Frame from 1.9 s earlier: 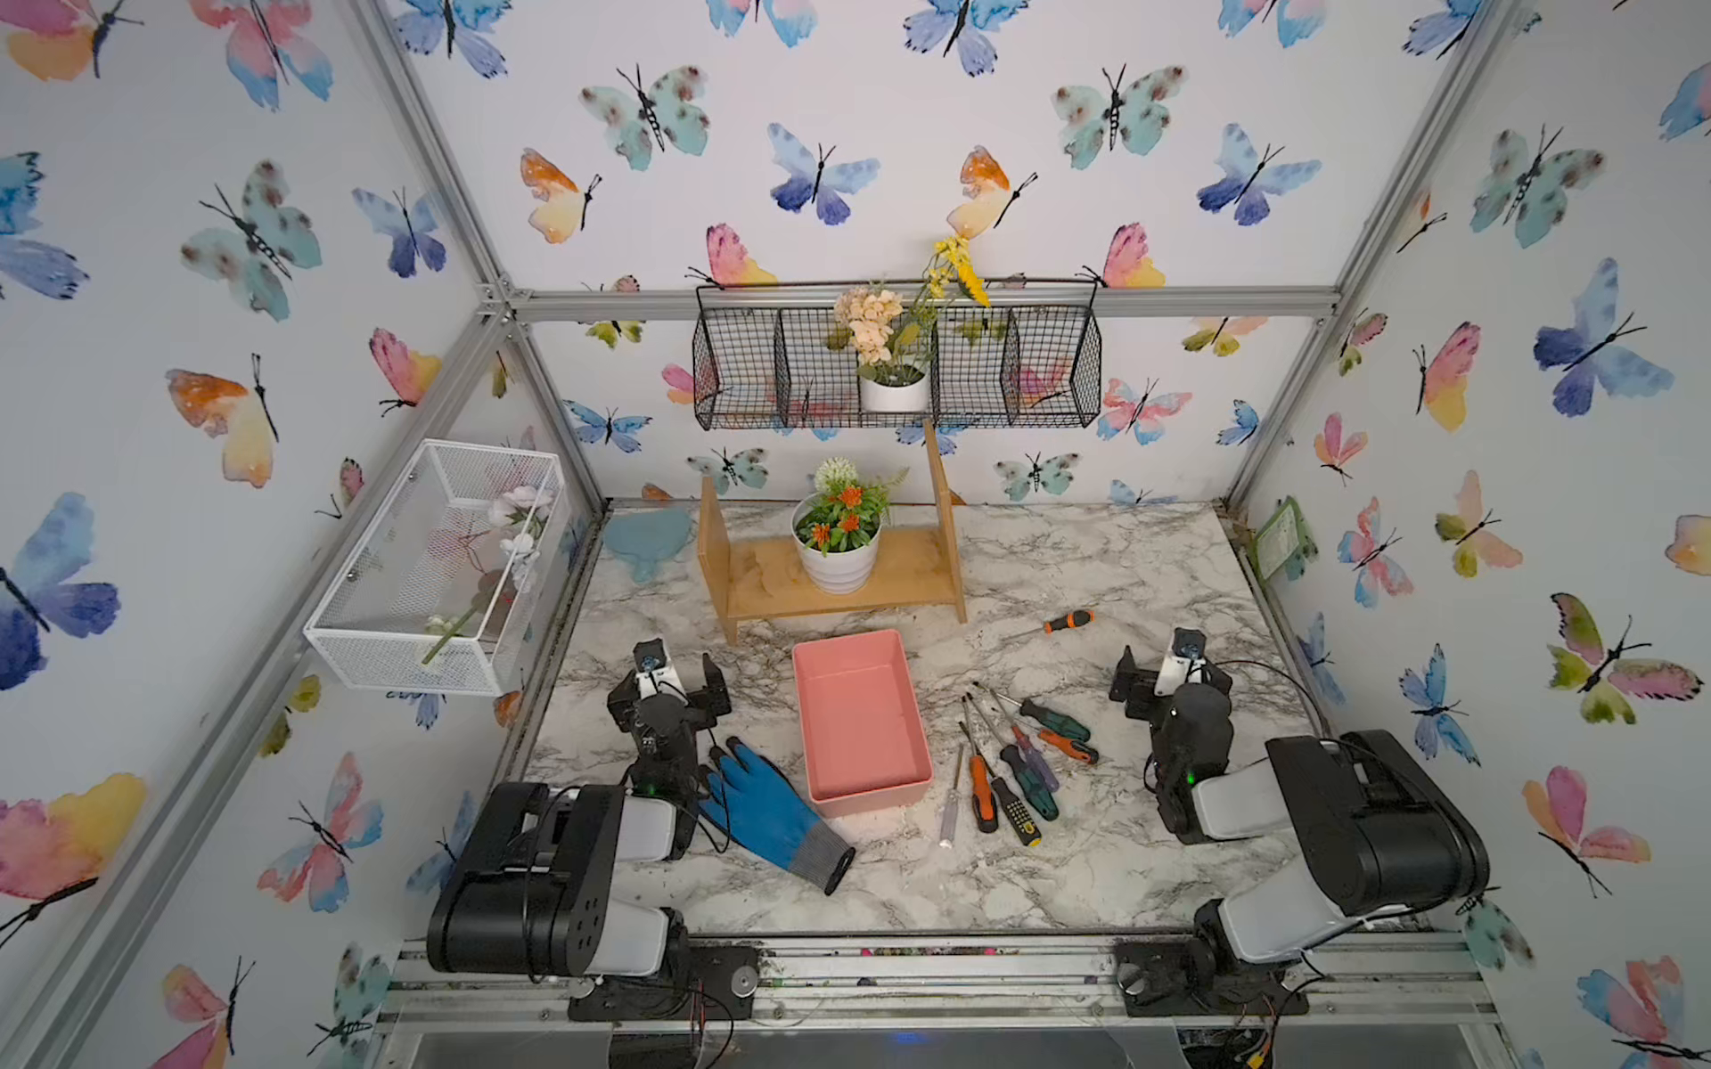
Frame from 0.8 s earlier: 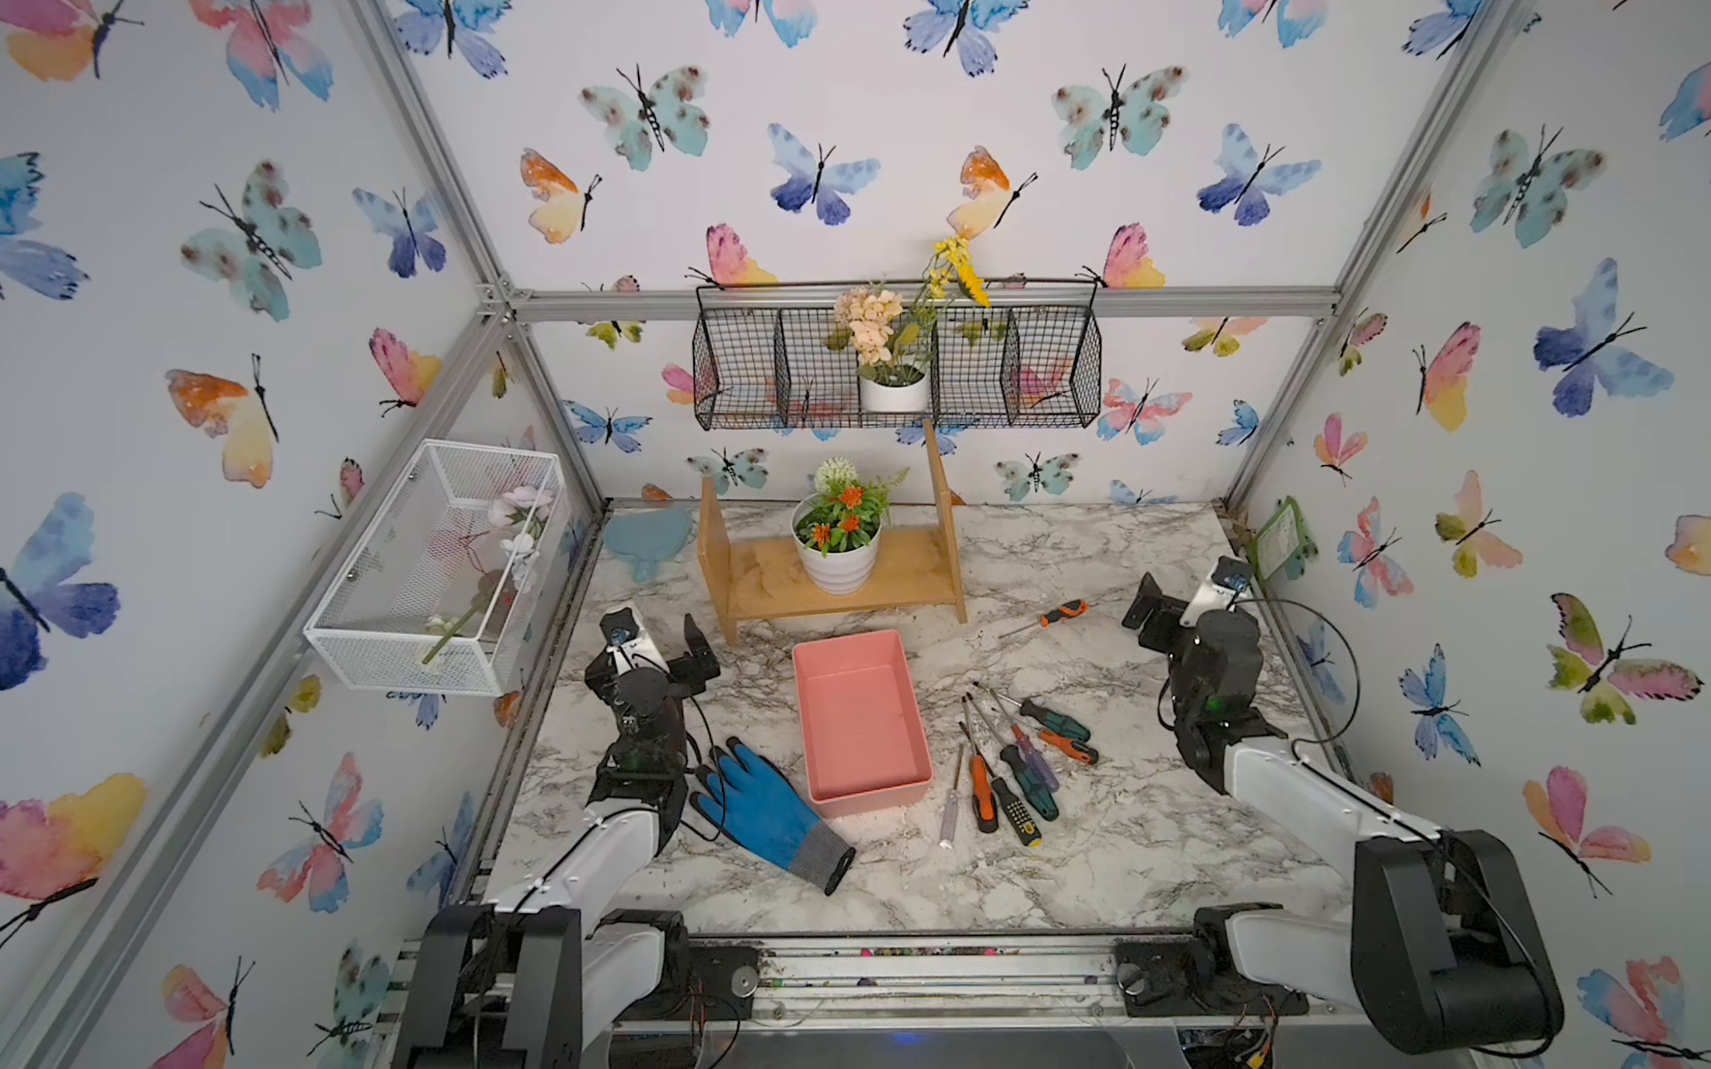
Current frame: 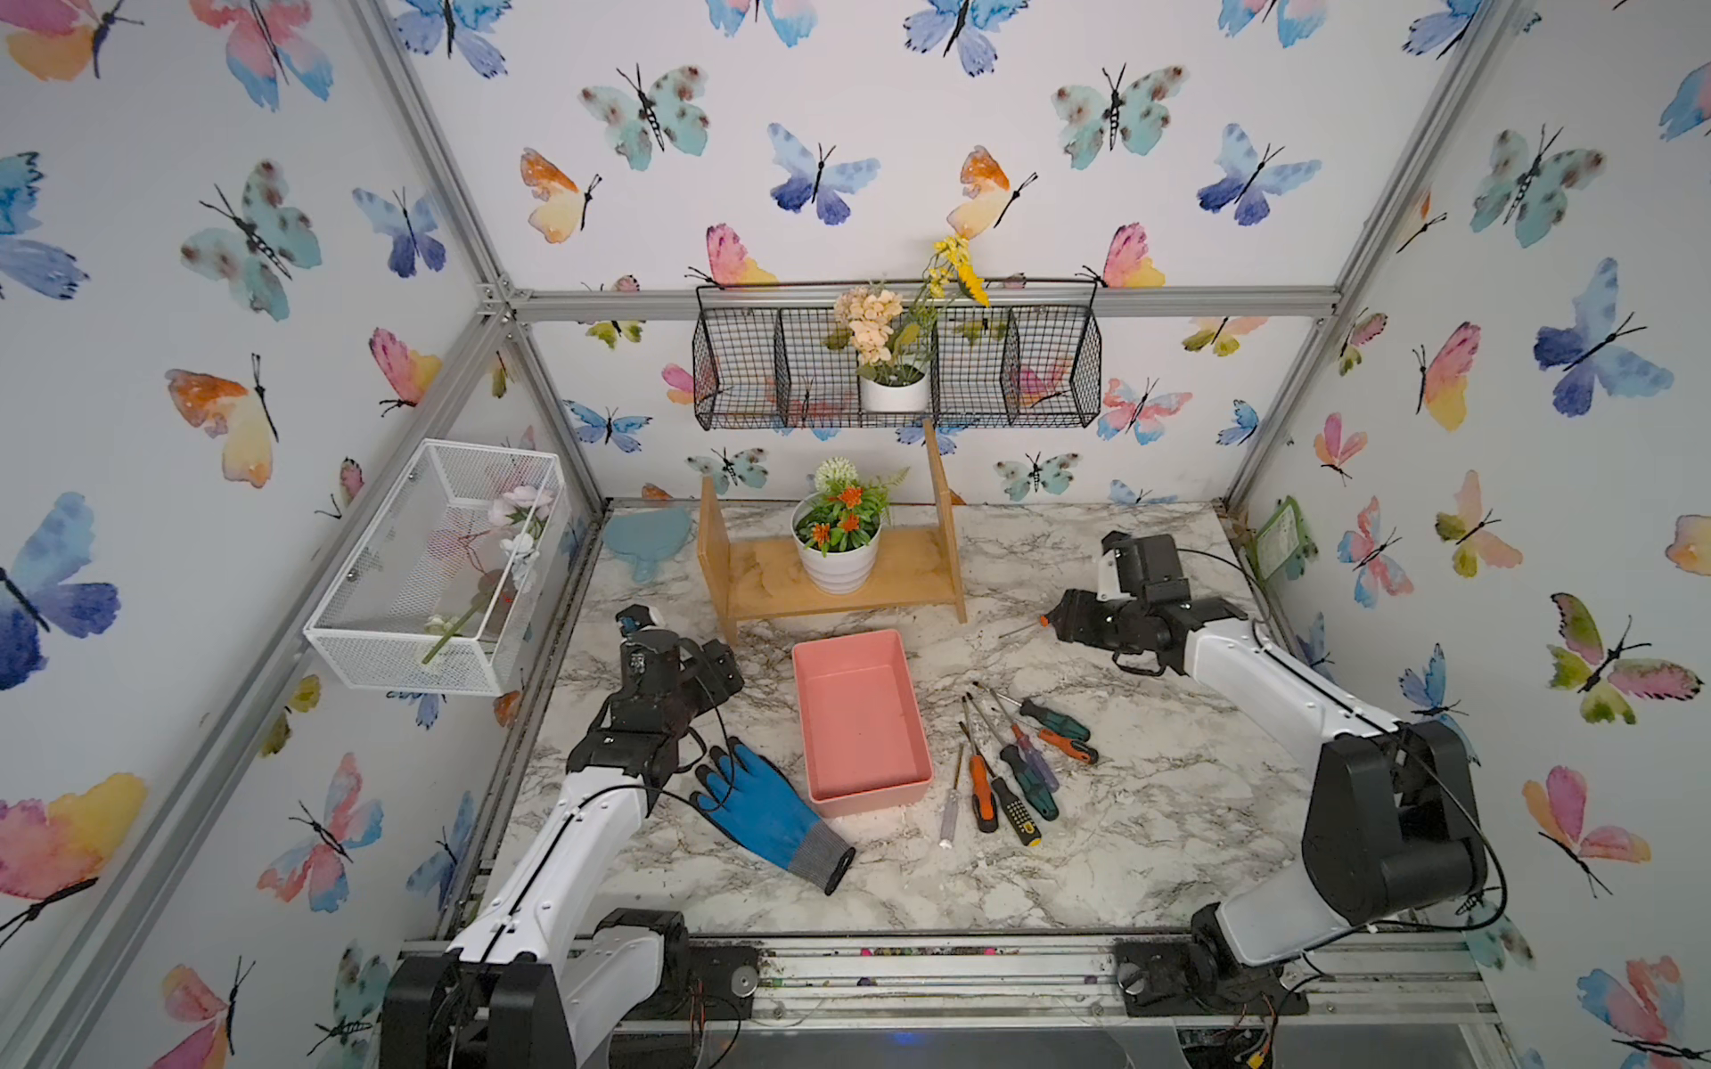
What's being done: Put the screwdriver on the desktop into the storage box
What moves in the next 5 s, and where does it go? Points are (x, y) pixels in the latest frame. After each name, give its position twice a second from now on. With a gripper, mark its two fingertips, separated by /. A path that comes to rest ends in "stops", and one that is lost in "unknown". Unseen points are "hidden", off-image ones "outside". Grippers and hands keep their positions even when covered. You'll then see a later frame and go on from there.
clear-handled screwdriver: (952, 796) (952, 796) (952, 796) (954, 796) (954, 794) (954, 756) (905, 731) hidden hidden hidden hidden
left gripper: (682, 655)/(727, 647) (773, 700)/(805, 690) (774, 716)/(803, 709) (775, 731)/(802, 726) (775, 732)/(802, 726) (775, 727)/(804, 721) (764, 728)/(791, 729) (757, 730)/(783, 735) (764, 739)/(791, 743) (787, 757)/(814, 757) (817, 767)/(844, 763)
right gripper: (1051, 620)/(1080, 607) (944, 772)/(976, 778) (941, 796)/(974, 802) (943, 812)/(966, 816) (949, 809)/(962, 811) (947, 780)/(961, 783) (897, 755)/(910, 758) (847, 756)/(861, 759) (849, 755)/(877, 761) (909, 737)/(941, 742) (957, 741)/(991, 746)

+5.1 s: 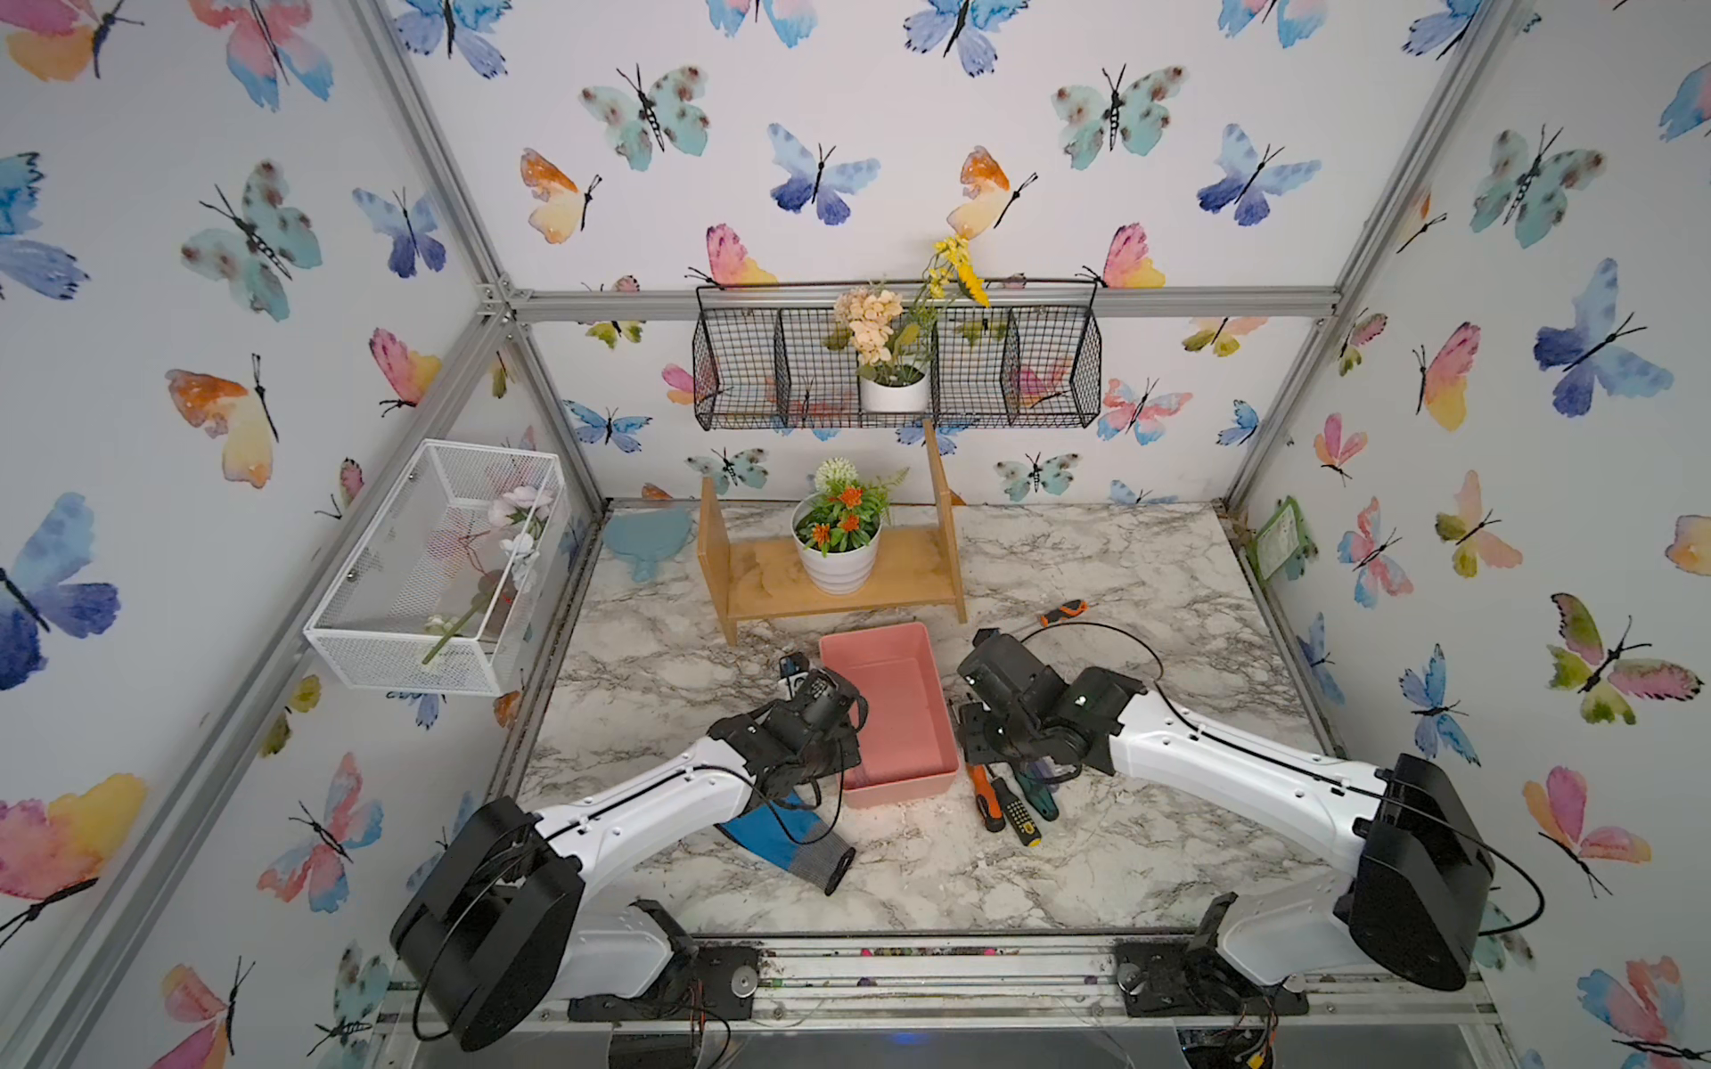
large orange-handled screwdriver: (981, 778) (981, 778) (981, 778) (981, 778) (981, 767) (963, 722) (898, 717) (884, 728) stops
left gripper: (829, 764)/(855, 759) (813, 747)/(838, 746) (799, 743)/(826, 747) (797, 743)/(824, 748) (797, 743)/(824, 749) (797, 746)/(824, 751) (797, 746)/(824, 751) (799, 744)/(826, 749) (805, 740)/(831, 743) (815, 732)/(842, 732) (818, 732)/(844, 732)
right gripper: (962, 754)/(997, 759) (967, 780)/(1002, 781) (966, 792)/(1000, 790) (973, 796)/(997, 794) (973, 784)/(997, 781) (955, 741)/(979, 738) (890, 735)/(914, 732) (876, 735)/(903, 735) (866, 716)/(901, 722) (976, 764)/(1013, 767) (991, 813)/(1029, 812)

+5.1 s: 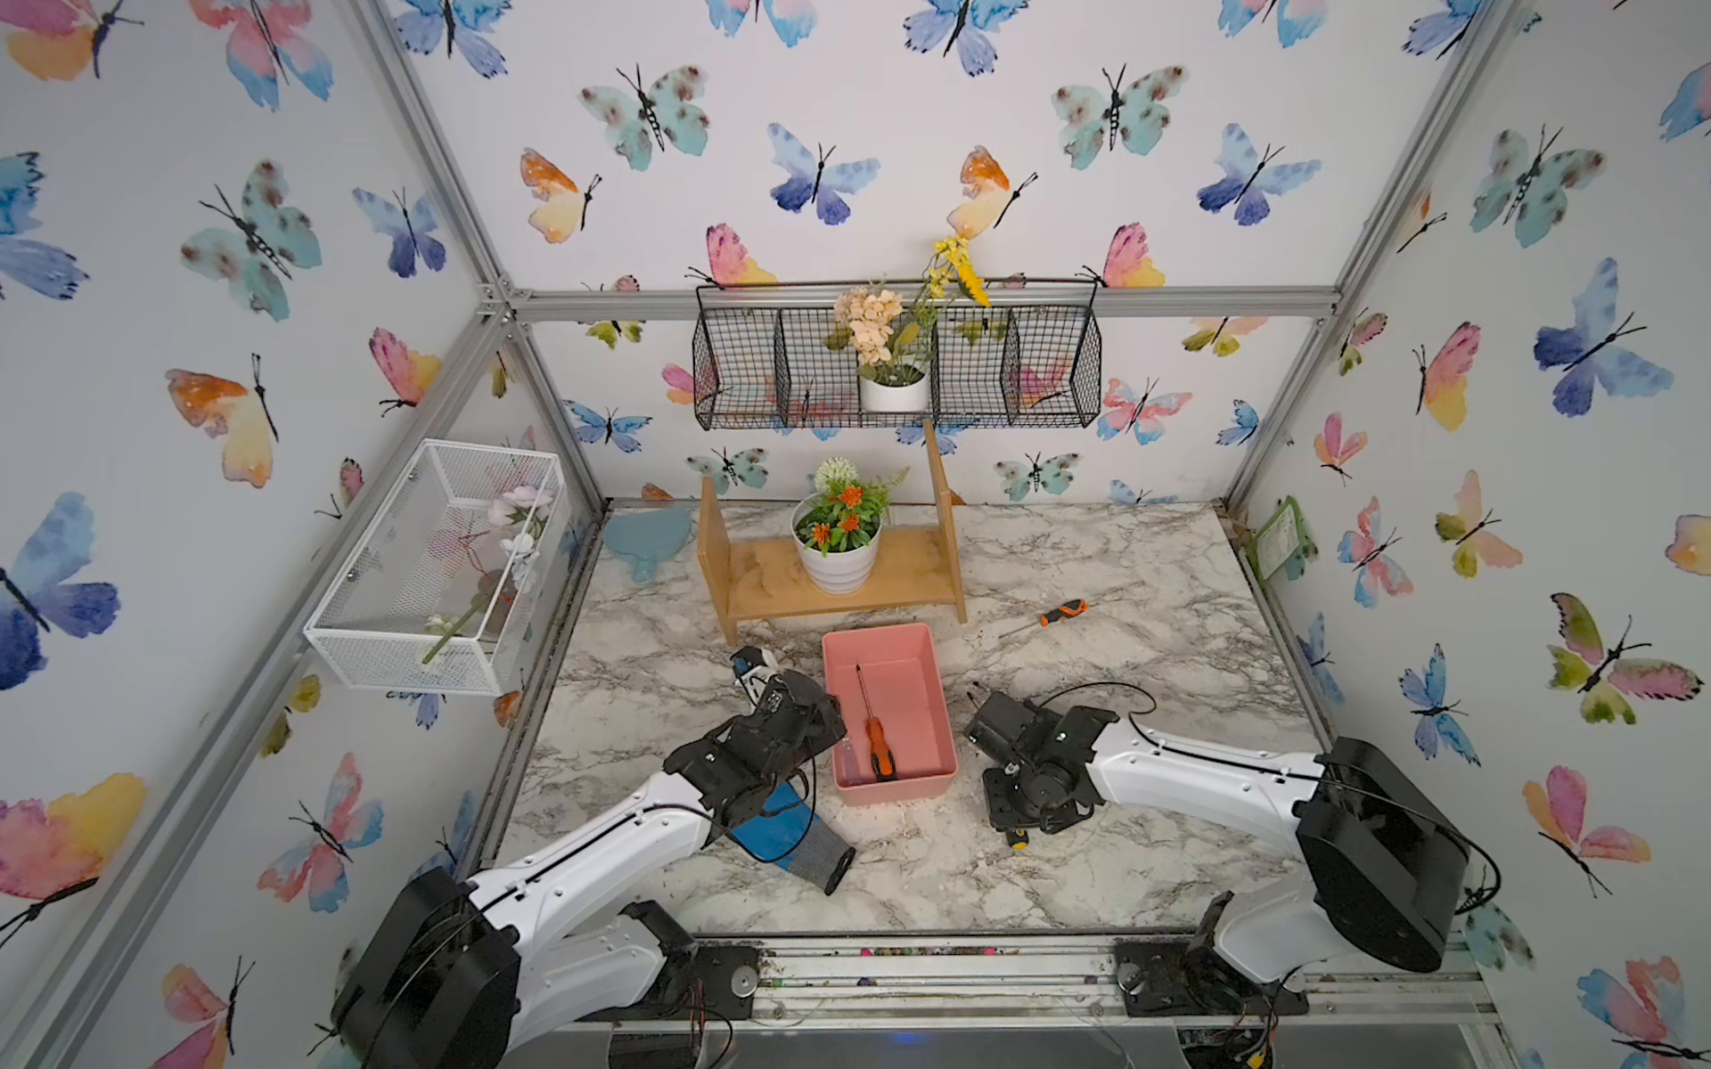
black and yellow screwdriver: (1008, 799) (1005, 794) (999, 769) (948, 698) (921, 698) (904, 718) (894, 730) stops
right gripper: (995, 823)/(1032, 820) (1002, 826)/(1027, 820) (996, 810)/(1020, 805) (943, 745)/(967, 742) (915, 734)/(943, 731) (896, 740)/(928, 737) (926, 752)/(960, 749) (994, 772)/(1029, 767) (1005, 785)/(1040, 776) (1004, 788)/(1036, 778) (1001, 788)/(1026, 780)

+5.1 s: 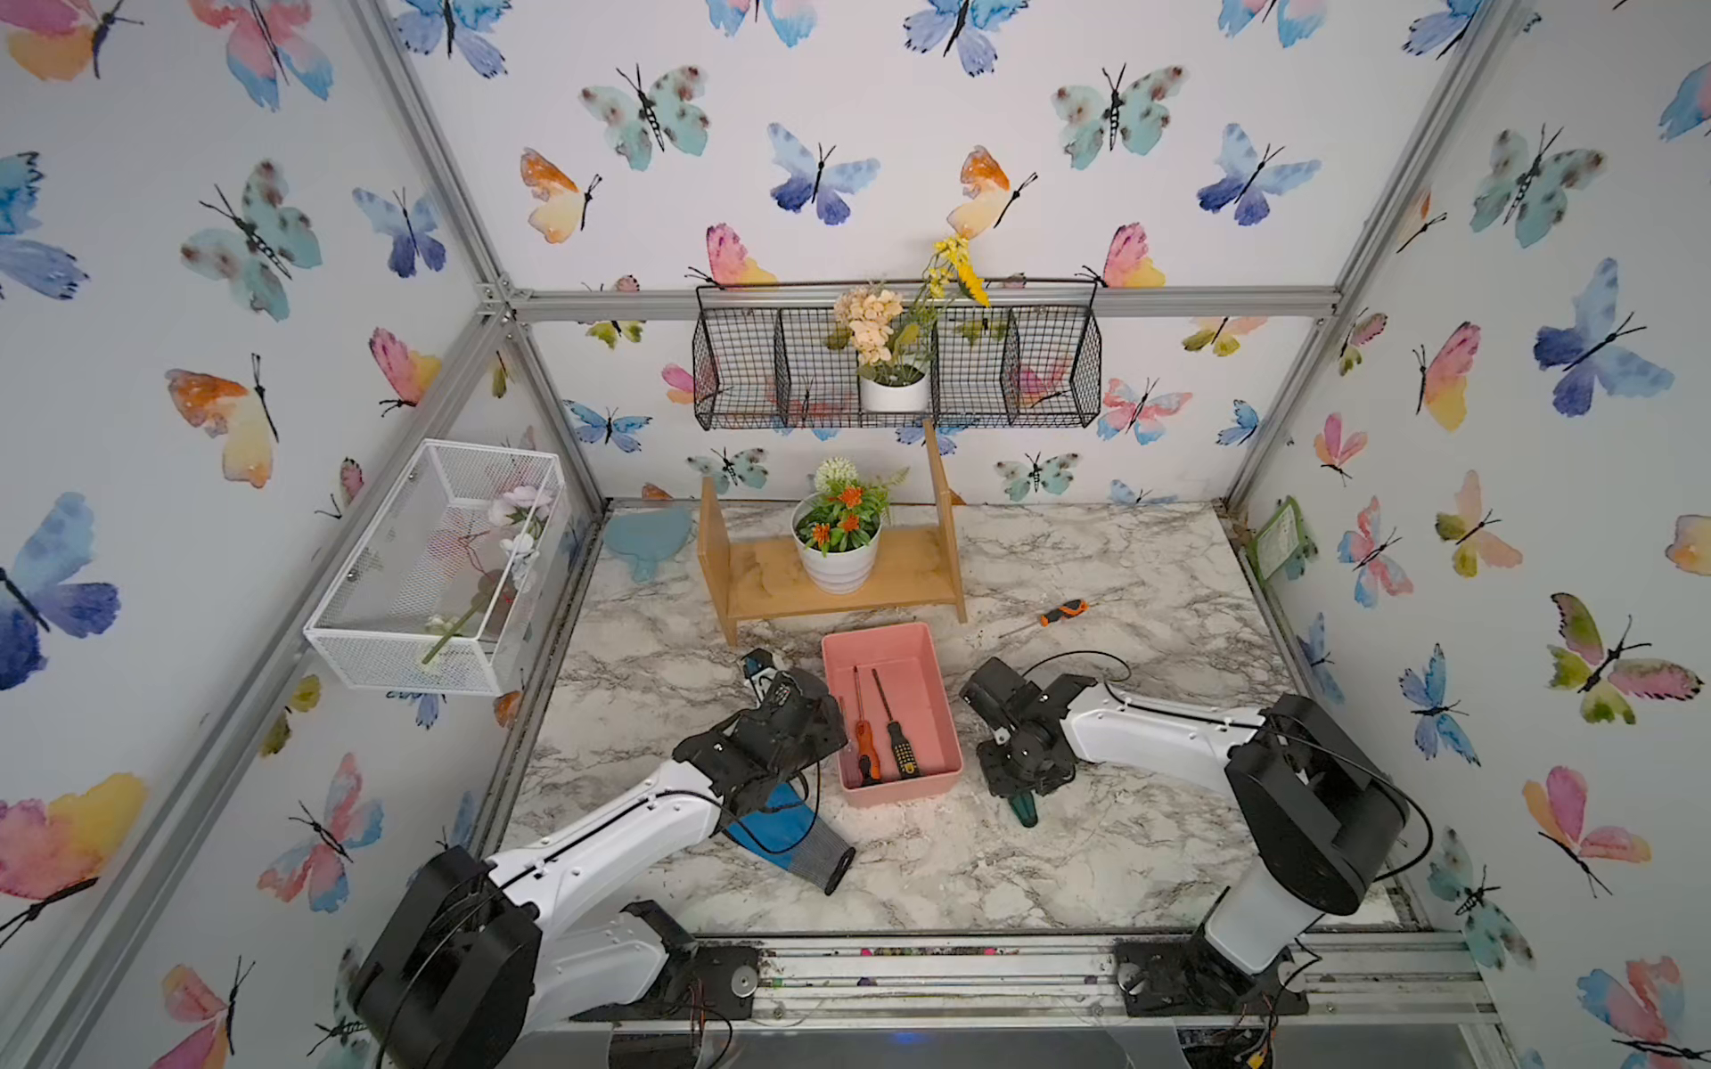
long green and black screwdriver: (1005, 767) (961, 707) (918, 706) (914, 720) (914, 724) stops
blue and red screwdriver: hidden (1027, 748) (1027, 748) (1027, 748) (1027, 748) (1027, 748) (1027, 748) (1025, 749) (1016, 732) (940, 701) (901, 723)
right gripper: (1000, 788)/(1024, 780) (955, 731)/(979, 724) (908, 729)/(935, 724) (926, 736)/(957, 733) (981, 724)/(1016, 727) (995, 742)/(1027, 739) (1008, 759)/(1039, 752) (1017, 769)/(1042, 760) (1013, 751)/(1029, 745) (935, 718)/(951, 715) (896, 731)/(918, 728)

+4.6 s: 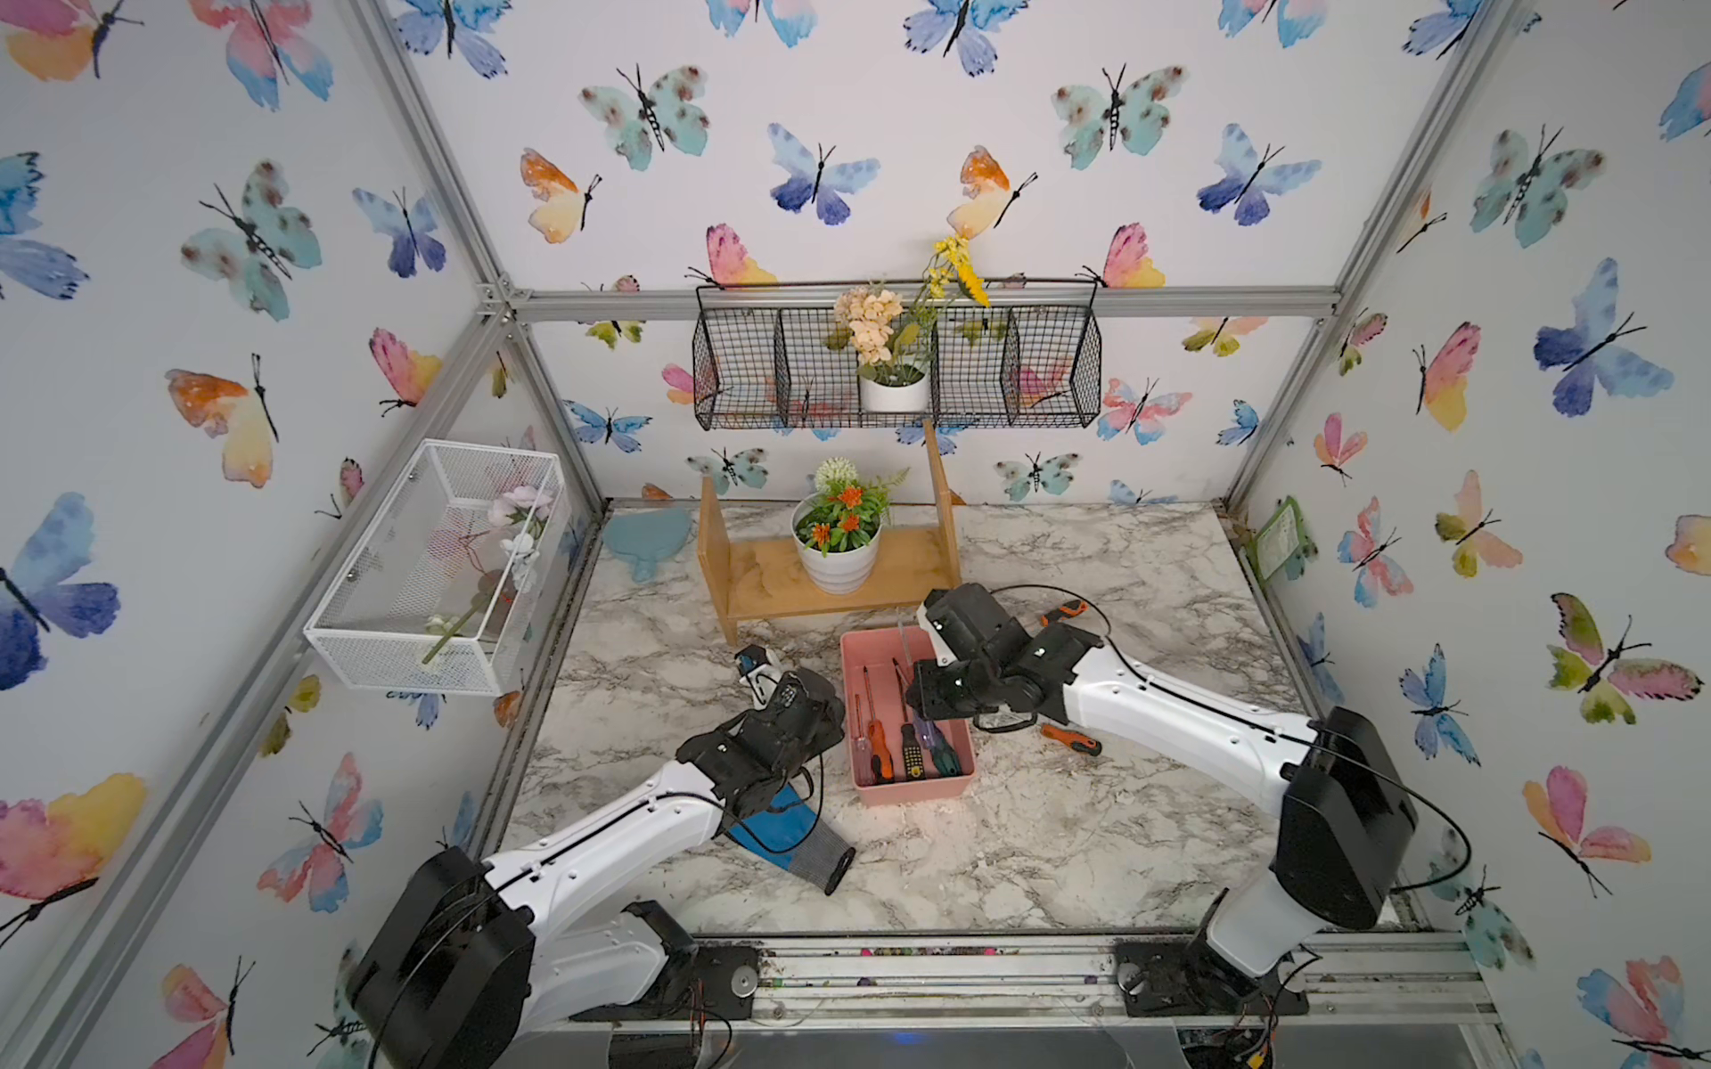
blue and red screwdriver: (922, 698) (896, 730) stops
medium orange and black screwdriver: (1053, 732) (1053, 732) (1053, 732) (1053, 732) (1051, 732) (1048, 732) (1045, 742) (1039, 749) (1020, 755) (1017, 769) (974, 753)
right gripper: (917, 714)/(933, 711) (890, 735)/(914, 732) (948, 730)/(975, 726) (1005, 724)/(1035, 719) (1020, 735)/(1047, 724) (1035, 746)/(1059, 730) (1039, 750)/(1055, 739) (1033, 757)/(1050, 747) (1015, 763)/(1031, 755) (1012, 775)/(1028, 769) (968, 758)/(984, 753)

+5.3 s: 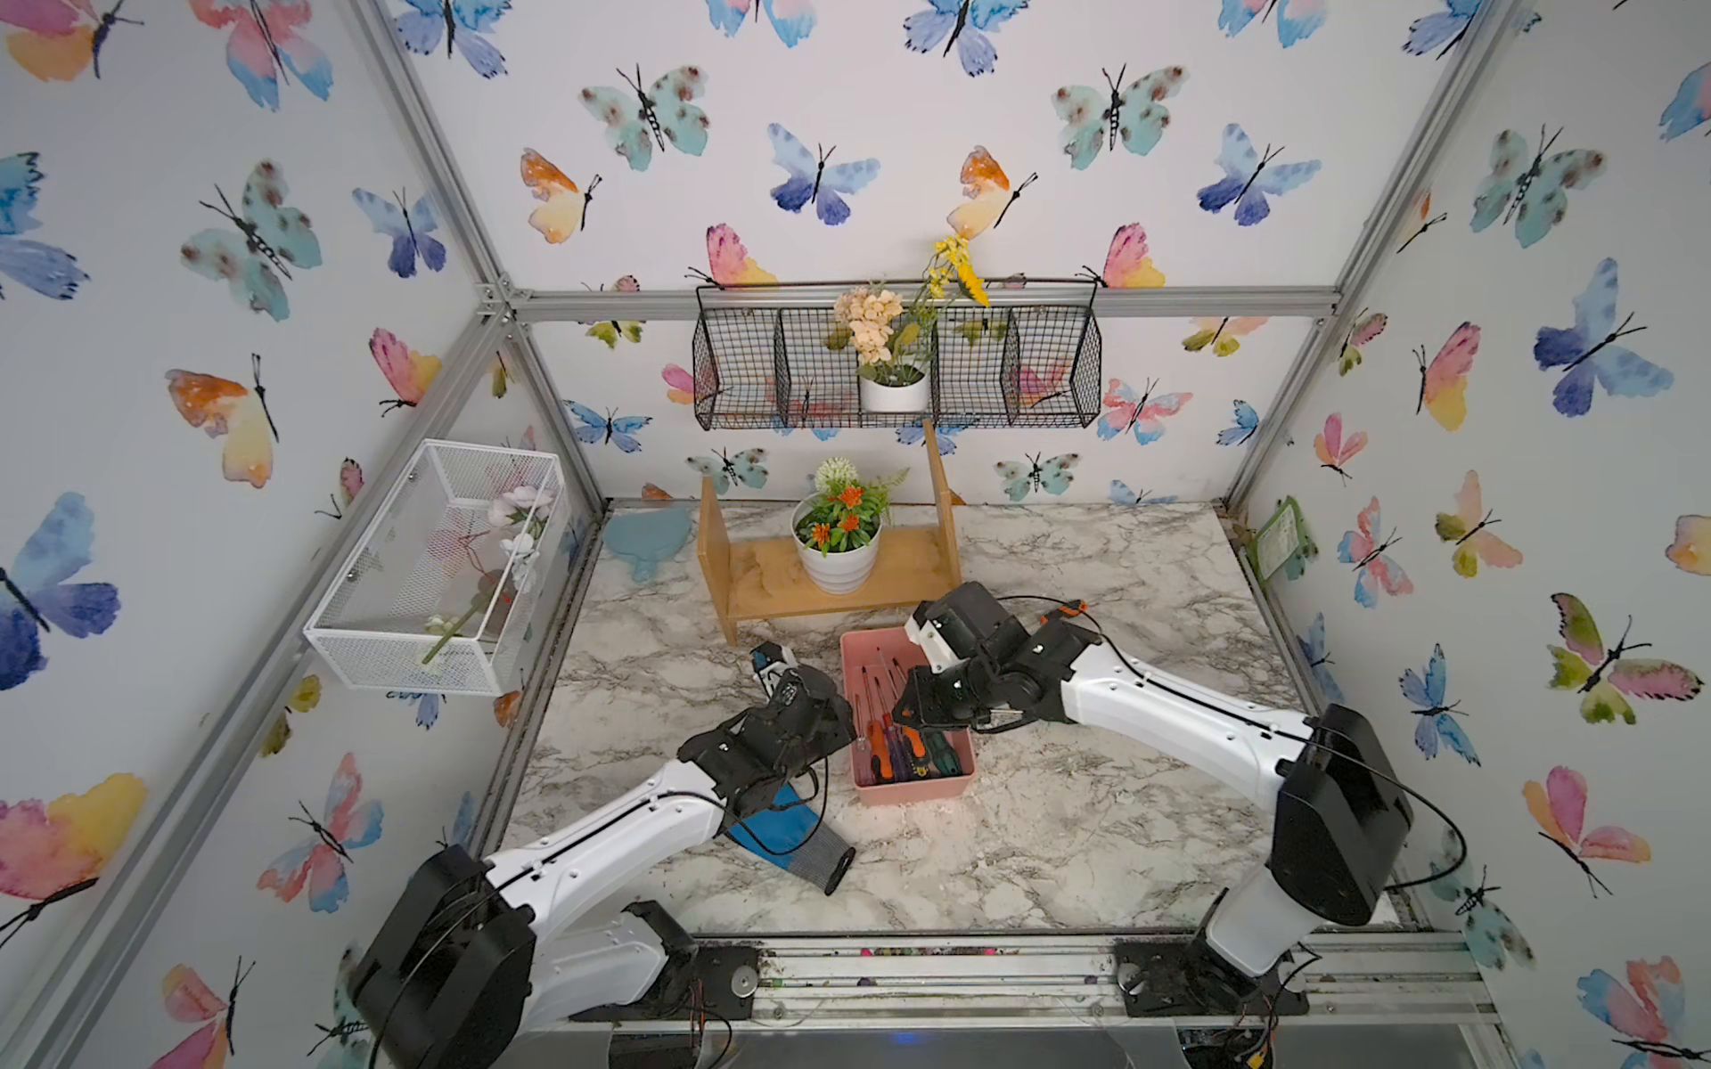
medium orange and black screwdriver: (906, 716) (885, 730) (868, 735) (866, 736) (862, 738) stops
short green and black screwdriver: hidden hidden hidden (1040, 711) (1040, 711) (1040, 711) (1043, 716) (1029, 738) (1018, 746) (960, 728) (901, 711)
right gripper: (901, 722)/(917, 716) (877, 738)/(893, 735) (890, 714)/(918, 719) (976, 679)/(1004, 688) (1033, 680)/(1060, 685) (1016, 690)/(1043, 692) (1024, 716)/(1043, 706) (1013, 735)/(1029, 727) (1010, 748)/(1026, 740) (952, 730)/(968, 723) (893, 711)/(909, 706)

